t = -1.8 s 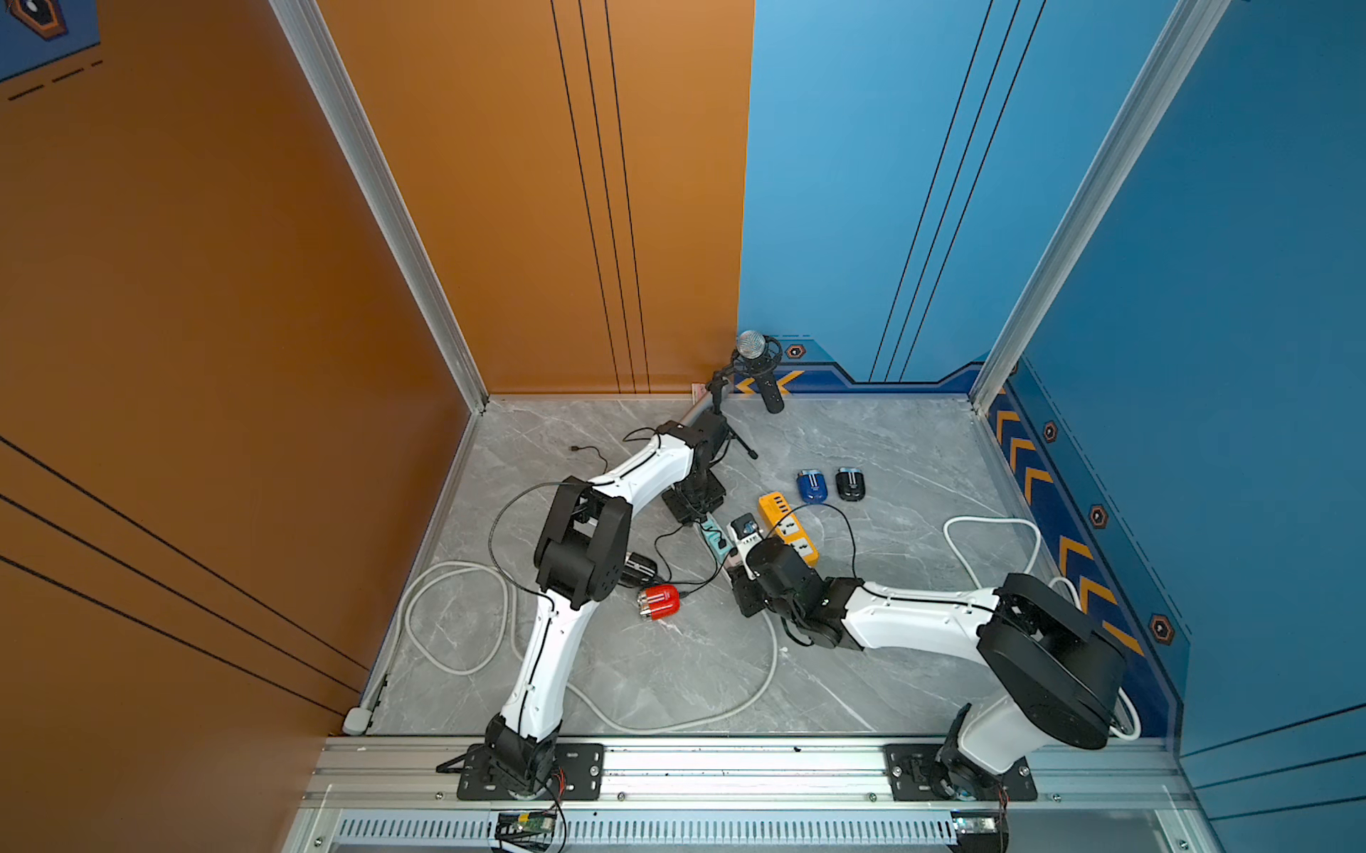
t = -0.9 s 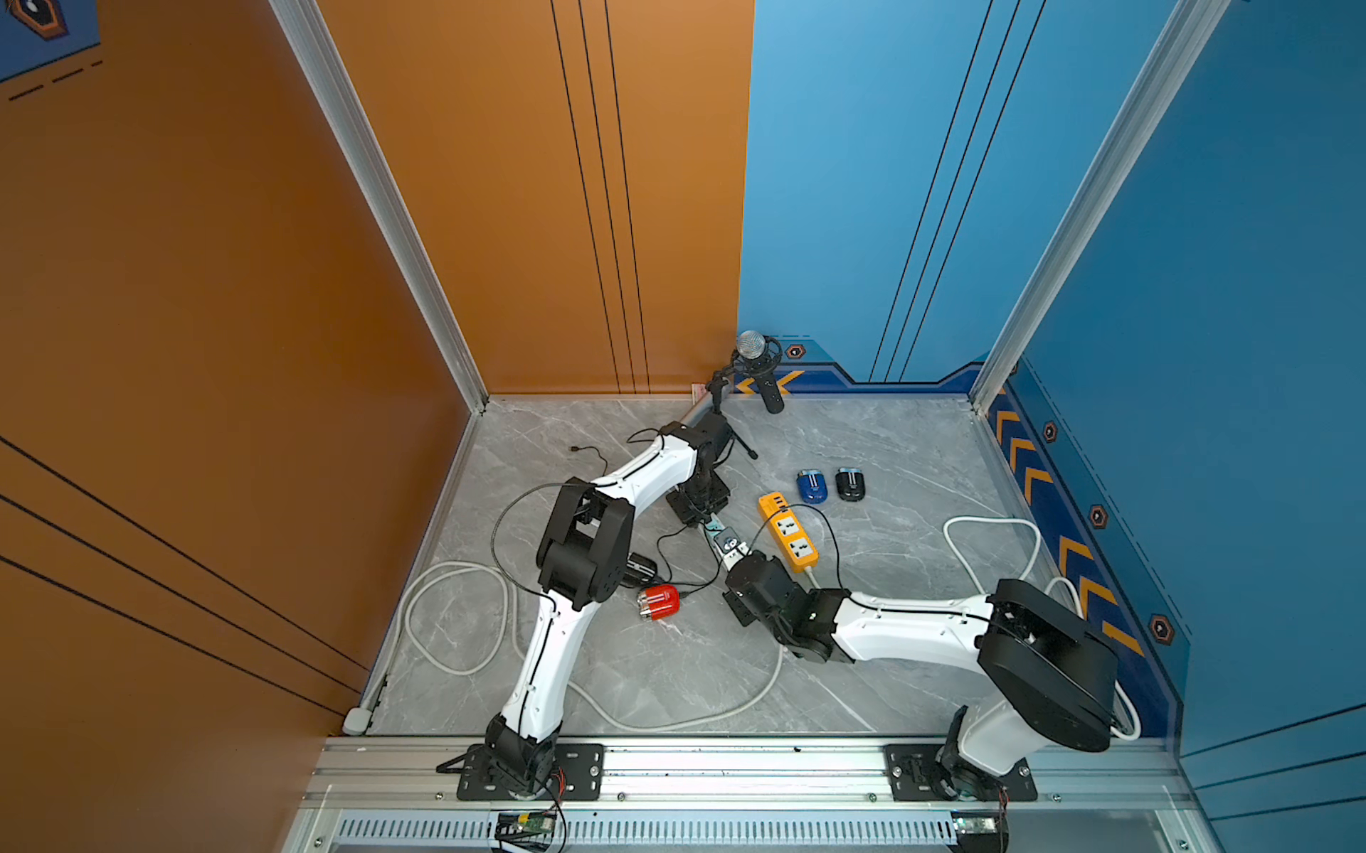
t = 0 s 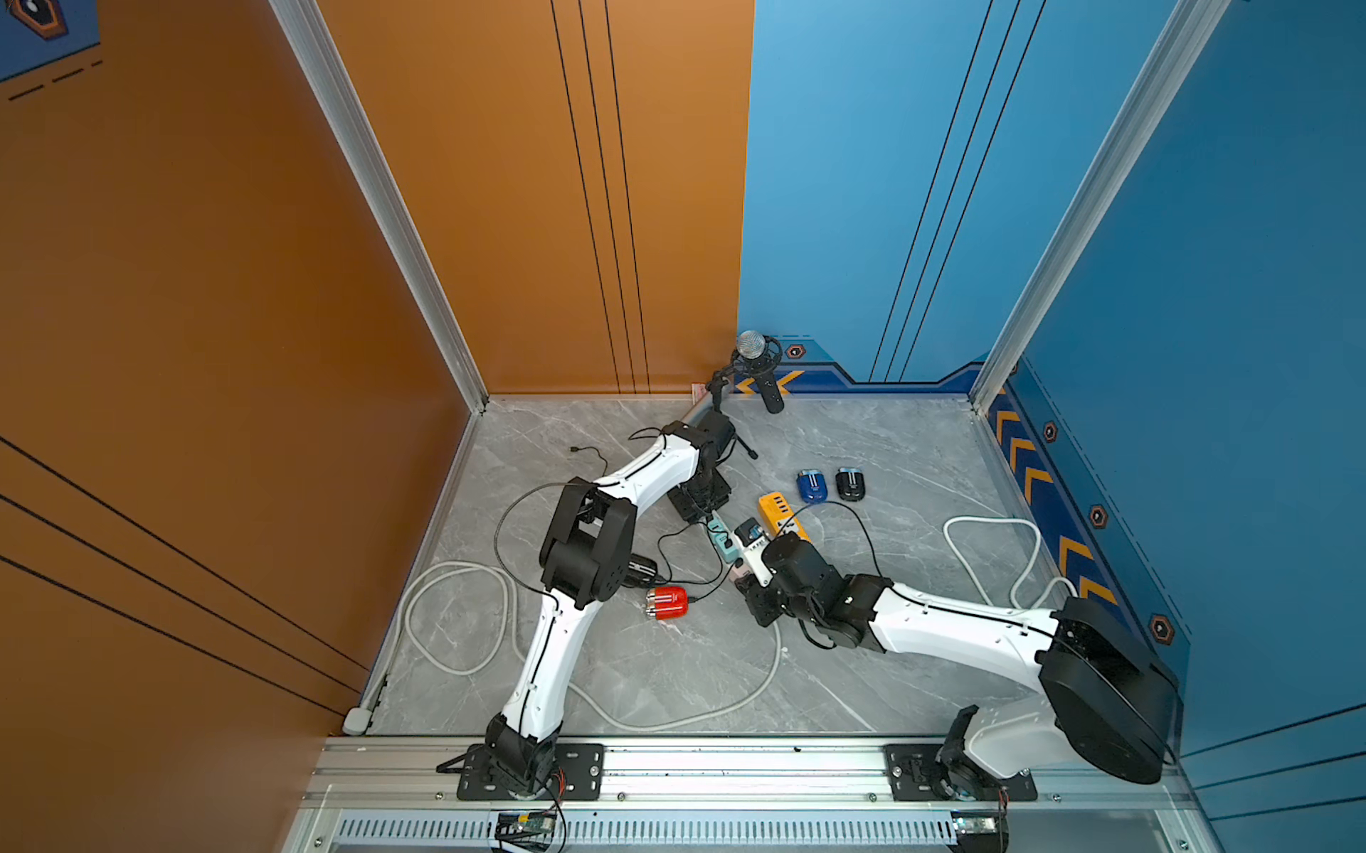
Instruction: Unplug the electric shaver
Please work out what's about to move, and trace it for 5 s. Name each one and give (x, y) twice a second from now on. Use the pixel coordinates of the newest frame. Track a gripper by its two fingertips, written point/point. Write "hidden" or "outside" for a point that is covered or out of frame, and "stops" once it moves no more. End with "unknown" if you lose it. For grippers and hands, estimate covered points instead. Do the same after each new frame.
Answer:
pink power adapter: (741, 574) (749, 606) (756, 633) stops
robot's left gripper: (697, 521)/(714, 510) (695, 520)/(723, 506) (685, 503)/(729, 487) (671, 468)/(720, 452) (638, 483)/(689, 465) (616, 523)/(669, 500) (584, 541)/(634, 511) (548, 548)/(596, 511) (542, 548)/(590, 511) (542, 551)/(590, 515) (569, 565)/(612, 535)
robot's right gripper: (738, 584)/(750, 575) (751, 619)/(762, 608) (758, 650)/(767, 637) (751, 679)/(761, 662) (754, 679)/(774, 646) (770, 669)/(796, 636) (728, 640)/(756, 603) (669, 634)/(697, 596) (662, 622)/(688, 589) (661, 612)/(682, 587) (670, 579)/(694, 562)

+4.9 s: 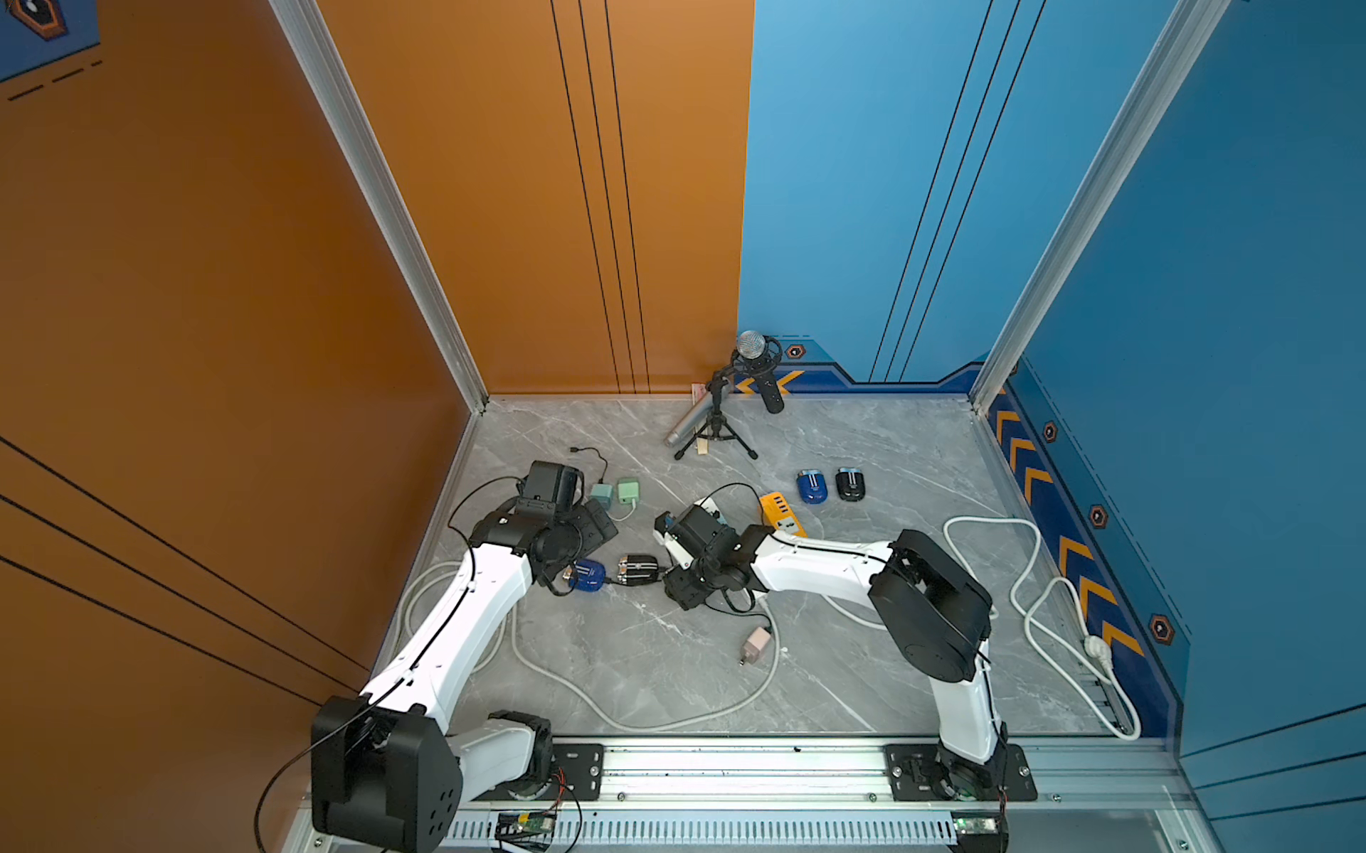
red electric shaver: hidden hidden hidden (688, 536) (699, 531) (703, 529) (706, 529) (708, 525) stops
robot's left gripper: (561, 559)/(606, 526) (602, 583)/(634, 564) (656, 590)/(684, 585) (686, 583)/(712, 584) (697, 579)/(721, 581) (707, 575)/(729, 576) (712, 570)/(732, 570) (716, 559)/(732, 559) (717, 553)/(733, 553) (723, 558)/(741, 558) (725, 558)/(744, 559)
robot's right gripper: (668, 592)/(691, 573) (666, 556)/(692, 545) (671, 538)/(698, 530) (681, 540)/(710, 534) (688, 532)/(717, 530) (692, 528)/(721, 526) (695, 524)/(724, 524) (696, 522)/(724, 523) stops

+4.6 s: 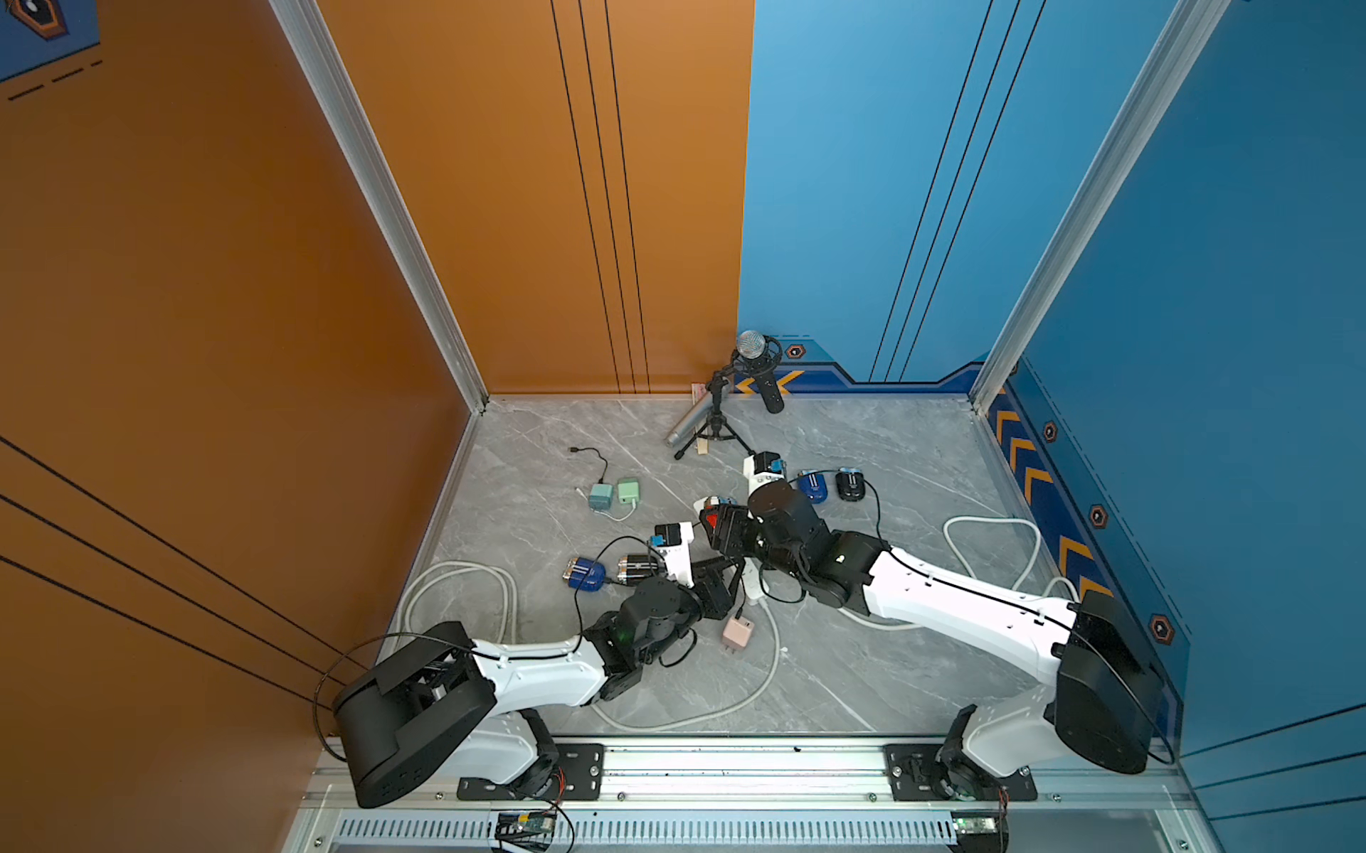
red electric shaver: (713, 518) (715, 518) (717, 520) (717, 520) (723, 525) (726, 529) (724, 525) (724, 521) (725, 514) (728, 512) (741, 494)
robot's left gripper: (726, 560)/(744, 561) (724, 557)/(743, 558) (695, 581)/(712, 580) (710, 561)/(728, 560) (710, 562)/(726, 562) (719, 569)/(735, 570) (730, 562)/(744, 563) (735, 554)/(746, 554) (740, 546)/(747, 547) stops

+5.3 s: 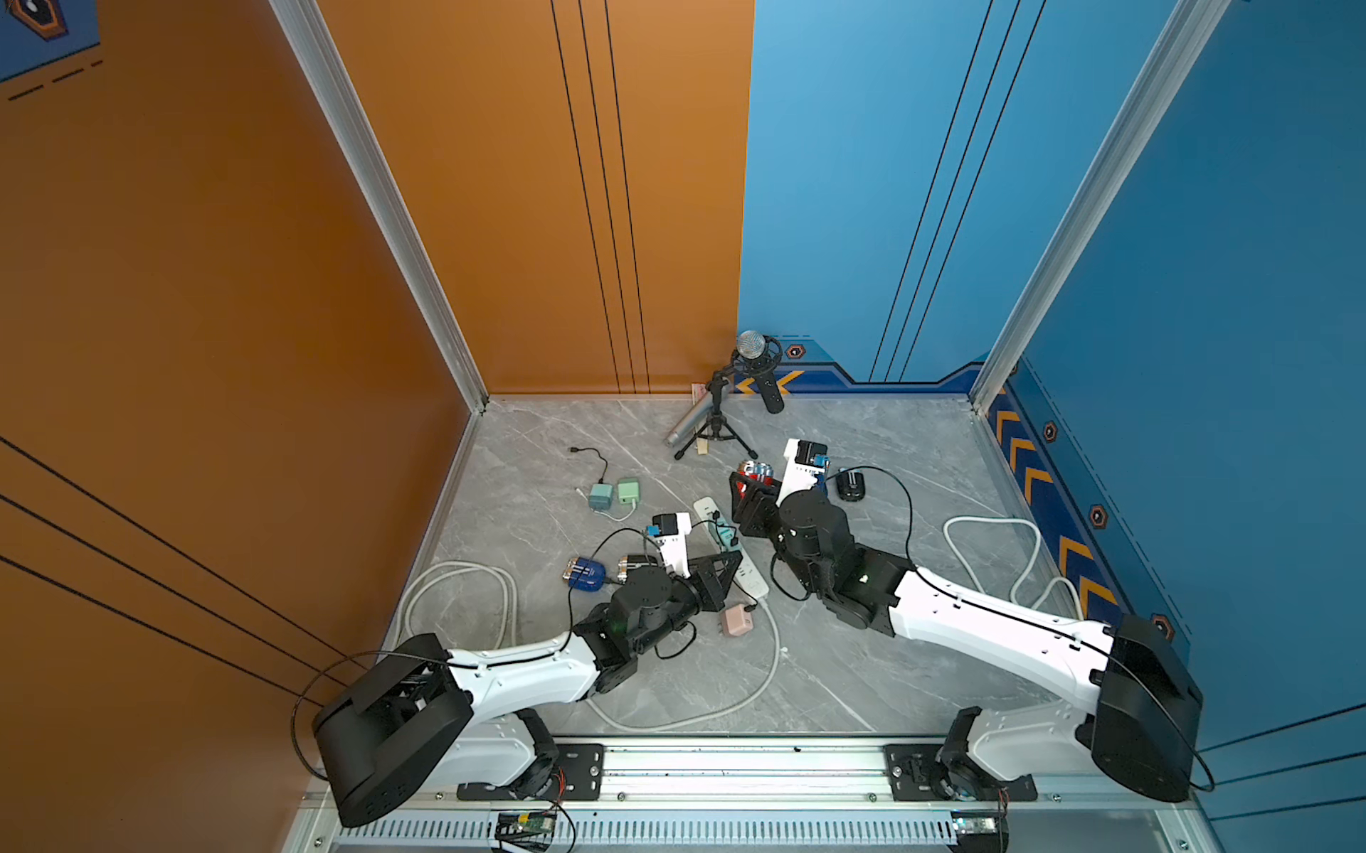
red electric shaver: (749, 482) (767, 486) hidden hidden hidden (881, 510) (886, 508) (891, 505) stops
pink power adapter: (736, 621) (720, 622) (708, 627) (702, 631) (702, 631) (701, 631) (700, 631) (700, 631) hidden hidden hidden
robot's left gripper: (737, 555)/(740, 555) (716, 564)/(718, 563) (699, 590)/(701, 590) (703, 591)/(706, 592) (693, 598)/(716, 602) (678, 575)/(717, 583) (666, 567)/(706, 574) (665, 576)/(706, 581) (671, 620)/(716, 623) (677, 623)/(722, 621) (683, 628)/(723, 626)
robot's right gripper: (733, 476)/(763, 481) (743, 484)/(774, 488) (779, 499)/(811, 500) (832, 480)/(864, 483) (844, 487)/(876, 489) (857, 499)/(888, 500) (870, 515)/(900, 512) (879, 501)/(908, 499) (869, 497)/(910, 495) (878, 459)/(925, 462) (881, 464)/(929, 467)

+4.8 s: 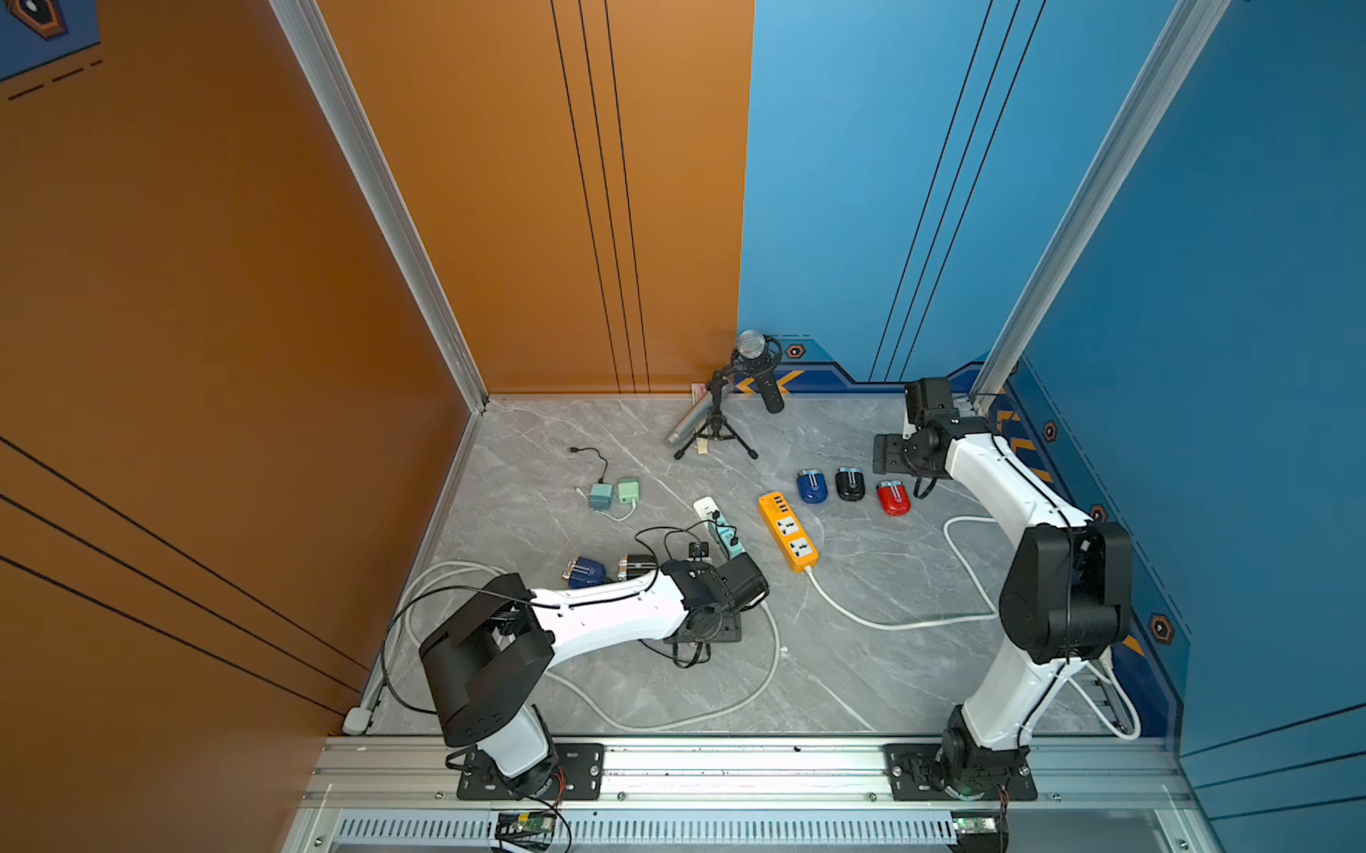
robot's left gripper: (684, 625)/(726, 624) (691, 632)/(717, 631) (694, 589)/(719, 587) (611, 492)/(636, 488) (569, 483)/(591, 482) (564, 492)/(584, 491) (563, 500)/(589, 498) (550, 487)/(586, 484) (634, 477)/(667, 467) (672, 508)/(699, 488) (676, 509)/(704, 483)
robot's right gripper: (881, 461)/(929, 464) (876, 466)/(924, 469) (861, 465)/(909, 467) (839, 464)/(885, 466) (816, 462)/(864, 462) (781, 482)/(829, 477) (765, 490)/(811, 482) (760, 519)/(805, 508) (744, 557)/(779, 540) (727, 553)/(756, 537) (724, 550)/(745, 539)

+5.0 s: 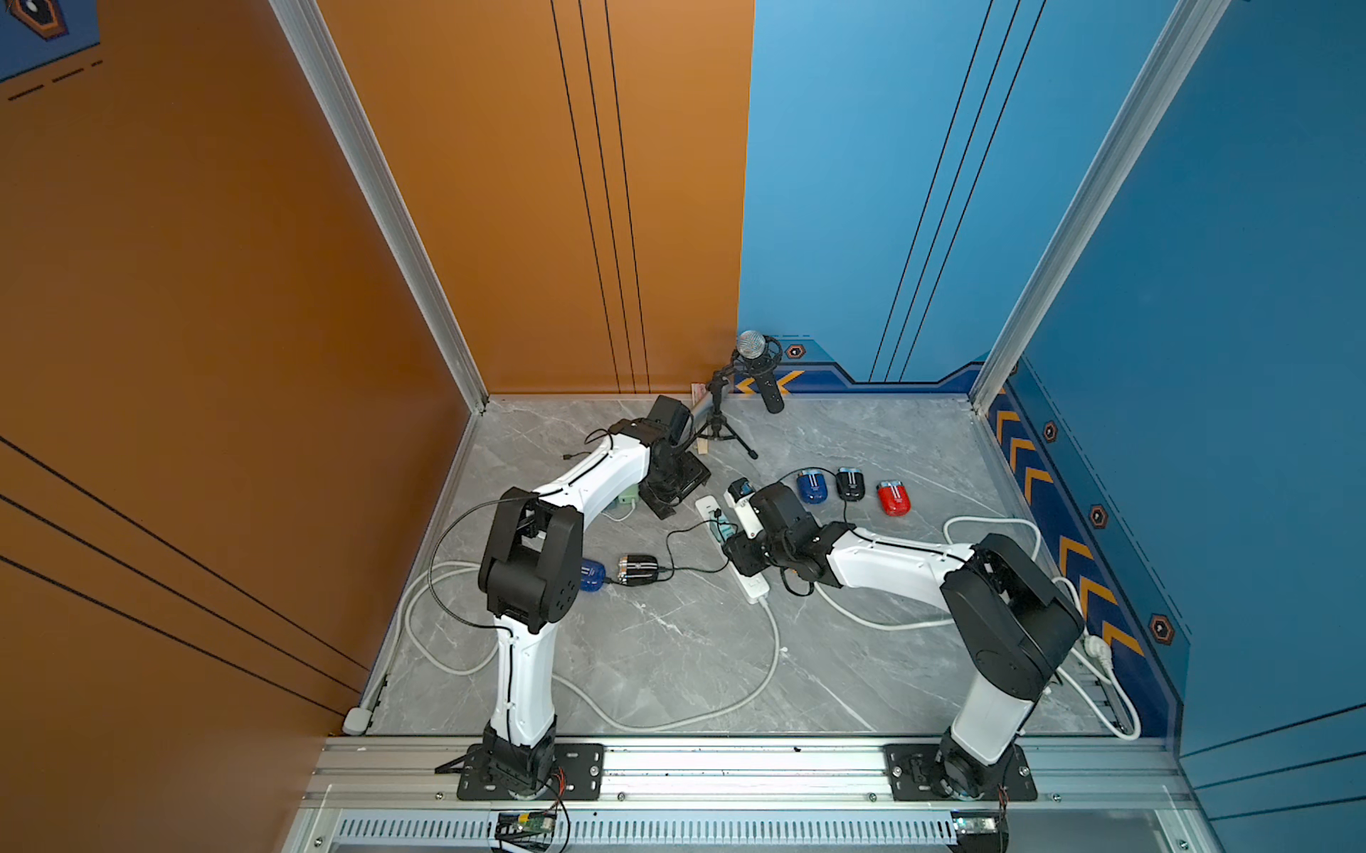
robot's left gripper: (676, 510)/(704, 484) (679, 508)/(706, 481) (681, 508)/(708, 481) (681, 508)/(707, 481) (682, 508)/(707, 481) (680, 519)/(705, 492) (680, 525)/(701, 503) (683, 530)/(697, 515) stops

